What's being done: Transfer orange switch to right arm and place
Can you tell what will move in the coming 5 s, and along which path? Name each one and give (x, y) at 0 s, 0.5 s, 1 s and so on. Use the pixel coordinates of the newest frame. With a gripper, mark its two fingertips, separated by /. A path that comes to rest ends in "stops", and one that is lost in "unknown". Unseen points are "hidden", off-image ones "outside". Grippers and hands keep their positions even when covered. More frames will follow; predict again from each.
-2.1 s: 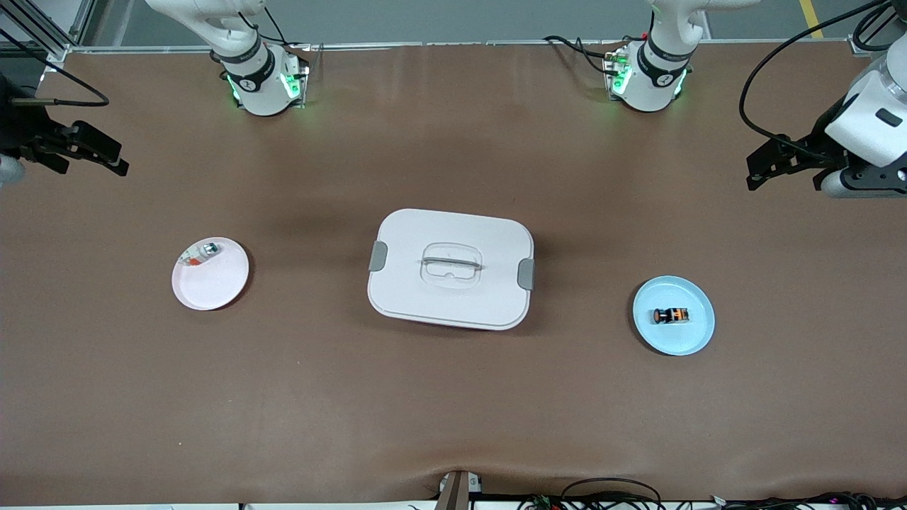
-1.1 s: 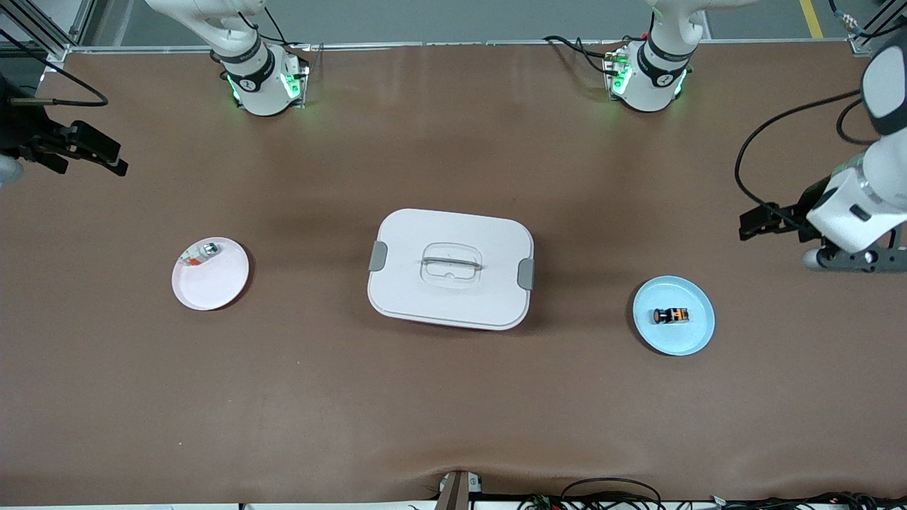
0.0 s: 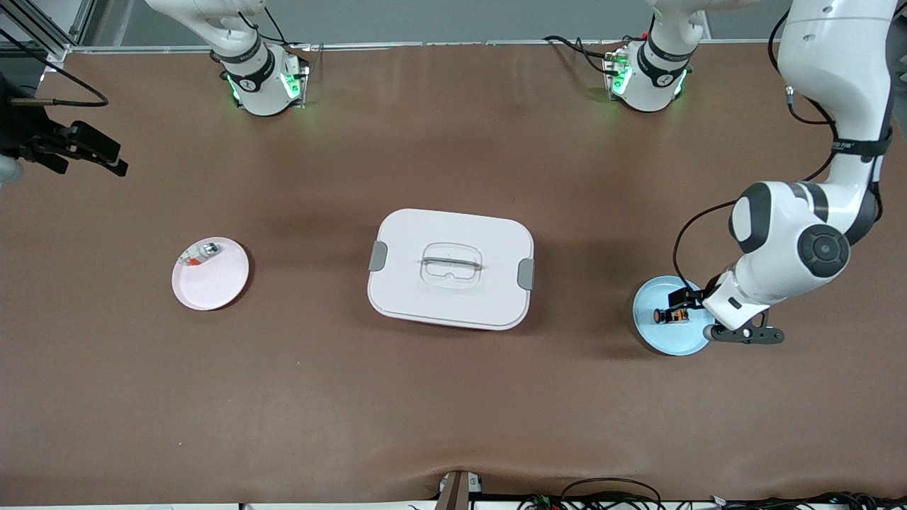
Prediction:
orange and black switch: (672, 315) (672, 315) (672, 315) (672, 315) (649, 298) (622, 279) (595, 259) (521, 231) (445, 209) (396, 204) (375, 201)
robot's left gripper: (675, 309)/(716, 311) (660, 316)/(698, 318) (653, 317)/(689, 319) (656, 317)/(684, 319) (675, 307)/(705, 308) (656, 283)/(689, 281) (593, 265)/(623, 254) (511, 228)/(536, 205) (431, 228)/(447, 197) (382, 236)/(389, 201) (367, 232)/(373, 198)
robot's right gripper: (68, 169)/(123, 171) (68, 169)/(123, 171) (68, 169)/(123, 171) (68, 169)/(123, 171) (68, 169)/(123, 171) (66, 169)/(121, 171) (63, 168)/(119, 170) (60, 168)/(116, 170) (53, 171)/(107, 176) (84, 176)/(134, 179) (160, 190)/(193, 187)

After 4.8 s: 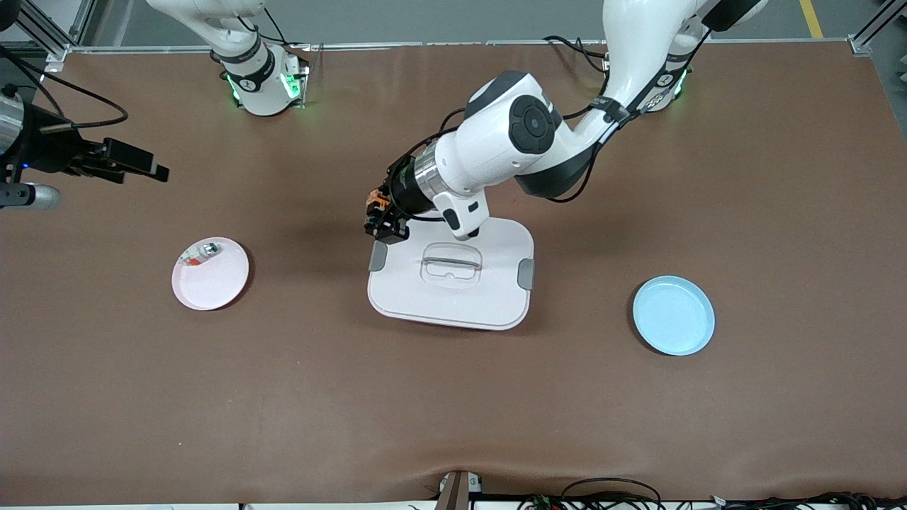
orange and black switch: (377, 201) (371, 200) (370, 200) (368, 200) (368, 200) (369, 201) (370, 203) (370, 204) (371, 207) (371, 210) (365, 220)
robot's left gripper: (369, 231)/(375, 197) (364, 230)/(369, 196) (363, 228)/(368, 194) (362, 229)/(367, 195) (362, 231)/(366, 196) (363, 232)/(367, 198) (363, 233)/(367, 198) (364, 235)/(368, 200) (365, 236)/(369, 202) (365, 237)/(369, 202) (393, 261)/(398, 213)
robot's right gripper: (126, 178)/(167, 176) (200, 197)/(227, 195) (264, 215)/(287, 213) (317, 212)/(346, 207) (338, 210)/(369, 201) (340, 214)/(371, 203) (348, 210)/(380, 199) (356, 211)/(384, 201) (375, 211)/(388, 206) (375, 212)/(388, 207) (373, 219)/(387, 212)

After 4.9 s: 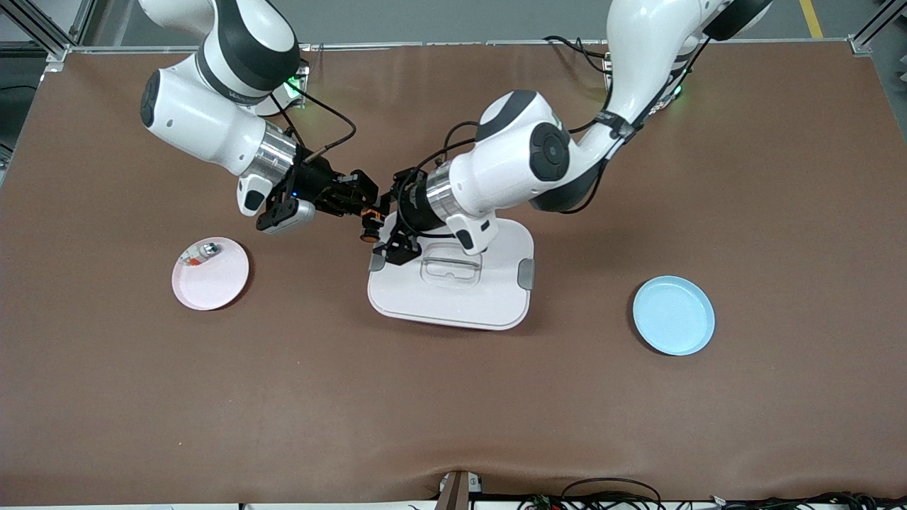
orange and black switch: (370, 214) (351, 237) (311, 239) (272, 242) (244, 247) (216, 252) (208, 261) (210, 271) (212, 276) stops
robot's left gripper: (377, 251)/(382, 204) (449, 280)/(457, 231) (562, 307)/(581, 264) (654, 321)/(685, 286) (728, 307)/(769, 282) (790, 280)/(841, 264) (804, 255)/(861, 243) (785, 218)/(847, 210) (781, 184)/(843, 180) (773, 173)/(835, 171) (770, 173)/(832, 171)
robot's right gripper: (375, 216)/(388, 211) (350, 228)/(364, 218) (300, 241)/(314, 226) (255, 248)/(265, 231) (215, 256)/(221, 239) (197, 262)/(202, 247) (195, 271)/(200, 256) (196, 282)/(200, 267) (203, 285)/(207, 270) (199, 294)/(206, 269) (190, 296)/(196, 259)

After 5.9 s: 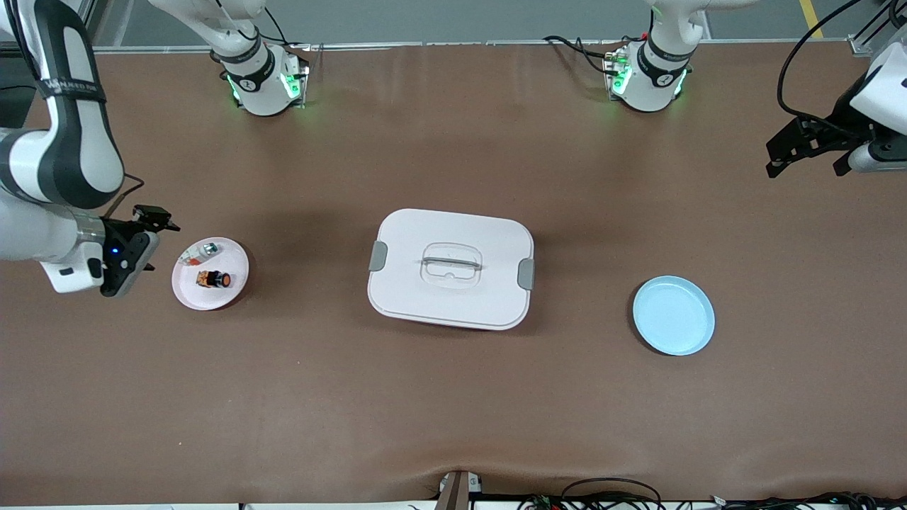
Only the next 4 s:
robot's right gripper: (150, 264)/(174, 228) (122, 230)/(157, 200) (119, 210)/(160, 190) (131, 208)/(178, 193) (104, 207)/(156, 197) (65, 196)/(122, 192) (47, 189)/(103, 189) (42, 191)/(98, 190) (29, 185)/(86, 186)

